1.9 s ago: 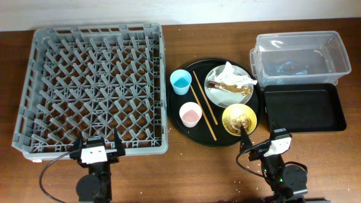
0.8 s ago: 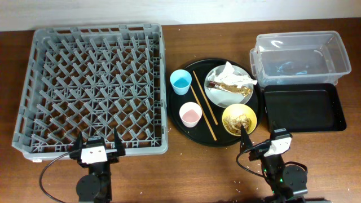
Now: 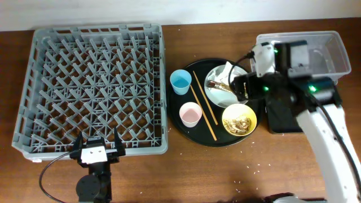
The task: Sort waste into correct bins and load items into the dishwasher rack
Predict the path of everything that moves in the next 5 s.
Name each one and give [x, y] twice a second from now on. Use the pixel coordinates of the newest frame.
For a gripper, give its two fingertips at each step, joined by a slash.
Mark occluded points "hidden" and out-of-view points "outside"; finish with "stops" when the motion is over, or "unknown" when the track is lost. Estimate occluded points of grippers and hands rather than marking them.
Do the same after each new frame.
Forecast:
crumpled white napkin: [235, 76] [235, 76] [261, 66] [282, 60] [287, 65] stops
gold and brown wrapper: [229, 88] [229, 87] [267, 73] [296, 62] [296, 62] hidden hidden [296, 62] stops
yellow bowl: [239, 120] [239, 120] [239, 120] [239, 120] [239, 120] [252, 111] [268, 99] [286, 92] [300, 91] [267, 89] [244, 113]
food scraps: [237, 123] [237, 123] [237, 123] [237, 123] [237, 123] [251, 114] [269, 103] [289, 112] [293, 115] stops
robot's right gripper: [233, 85]/[261, 77] [218, 91]/[237, 78] [259, 41]/[259, 41] [294, 51]/[313, 59] [221, 88]/[237, 86] [216, 121]/[223, 120] [234, 100]/[234, 100] [287, 86]/[287, 86] [307, 87]/[307, 87] [282, 82]/[282, 82] [223, 118]/[223, 118]

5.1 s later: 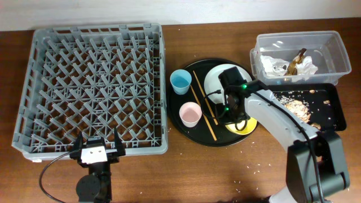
pink cup: [191, 114] [191, 114] [191, 114] [202, 96] [201, 89] [197, 84] [179, 79] [160, 81] [157, 83] [154, 89] [151, 96]
robot's left gripper: [81, 133]/[113, 128] [81, 133]/[113, 128] [81, 133]/[113, 128] [96, 127]/[127, 128] [130, 87]/[154, 99] [156, 90]/[165, 108] [143, 81]/[149, 74] [159, 85]/[155, 77] [159, 85]/[157, 80] [138, 72]/[137, 72] [130, 58]/[140, 52]
robot's right gripper: [224, 120]/[225, 120] [194, 102]/[207, 100] [197, 109]/[202, 109] [216, 92]/[217, 92] [210, 87]/[210, 87] [210, 87]/[210, 87] [183, 76]/[183, 76] [167, 78]/[167, 78] [161, 80]/[163, 79] [195, 65]/[200, 67] [197, 72]/[212, 75]

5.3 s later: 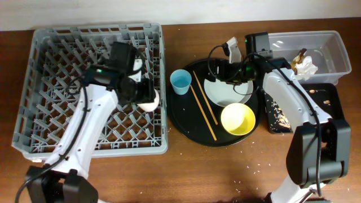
pink cup: [148, 100] [148, 115] stops
blue cup: [180, 82] [180, 82] [180, 82] [180, 82] [182, 82] [190, 62] [178, 63] [169, 59] [168, 58] stops
robot's left gripper: [135, 96]/[152, 94] [138, 113]/[156, 114] [135, 113]/[158, 114] [118, 73]/[147, 69] [113, 73]/[142, 68] [158, 65]/[173, 63] [172, 66]/[178, 63] [173, 67]/[177, 63] [168, 65]/[171, 62] stops
robot's right gripper: [199, 73]/[216, 76] [200, 74]/[217, 78] [201, 74]/[216, 77] [186, 77]/[199, 79] [190, 84]/[190, 84] [201, 59]/[201, 59] [185, 63]/[185, 63] [175, 58]/[175, 58] stops

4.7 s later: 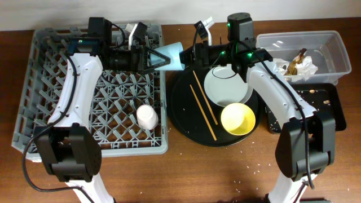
blue cup: [168, 56] [166, 59] [163, 61] [166, 58] [161, 60] [150, 64] hidden hidden [147, 92] stops
robot's left gripper: [166, 64]/[169, 60] [167, 63]/[169, 59] [167, 63]/[169, 59] [167, 62]/[169, 60] [159, 64]/[164, 62] [139, 76]/[156, 78] [133, 78]/[151, 80] [133, 88]/[156, 92] [146, 80]/[172, 82] [210, 98]/[232, 105] [223, 113]/[225, 113]
robot's right gripper: [176, 59]/[176, 59] [175, 58]/[175, 58] [171, 64]/[171, 64] [173, 59]/[174, 59] [174, 58]/[180, 61] [198, 78]/[215, 81] [200, 78]/[217, 82] [200, 78]/[217, 82] [226, 61]/[245, 68] [275, 68]/[294, 80] [274, 70]/[294, 81]

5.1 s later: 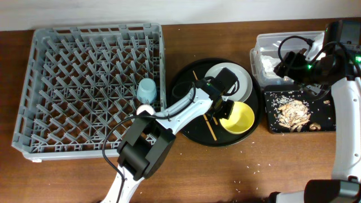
yellow bowl: [237, 117] [198, 75] [127, 43] [118, 39] [120, 39] [123, 39] [118, 39] [119, 44] [134, 53] [137, 54] [138, 55]
robot's left gripper: [224, 113]/[224, 113] [170, 55]/[170, 55] [110, 38]/[110, 38] [108, 41]/[108, 41] [105, 42]/[105, 42] [115, 42]/[115, 42] [112, 41]/[112, 41] [111, 43]/[111, 43] [127, 47]/[143, 52] [200, 66]/[219, 72] [206, 80]/[212, 81]

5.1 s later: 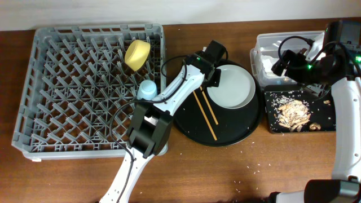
grey plate: [231, 86] [195, 49] [131, 71] [115, 79] [119, 84] stops
wooden chopstick: [205, 98] [205, 98] [205, 98] [205, 98] [205, 98] [205, 98] [205, 97] [206, 95] [156, 59] hidden hidden
wooden chopstick: [203, 113] [203, 113] [203, 113] [203, 113] [203, 113] [203, 113] [200, 110] [191, 102] [221, 113] stops
robot's left gripper: [209, 80]/[209, 80] [170, 36]/[170, 36] [101, 59]/[101, 59] [101, 67]/[115, 72] [179, 63]/[200, 66] [199, 89]/[212, 89] [203, 93]/[212, 93] [207, 92]/[207, 92] [157, 48]/[157, 48] [154, 53]/[154, 53] [165, 62]/[174, 62]

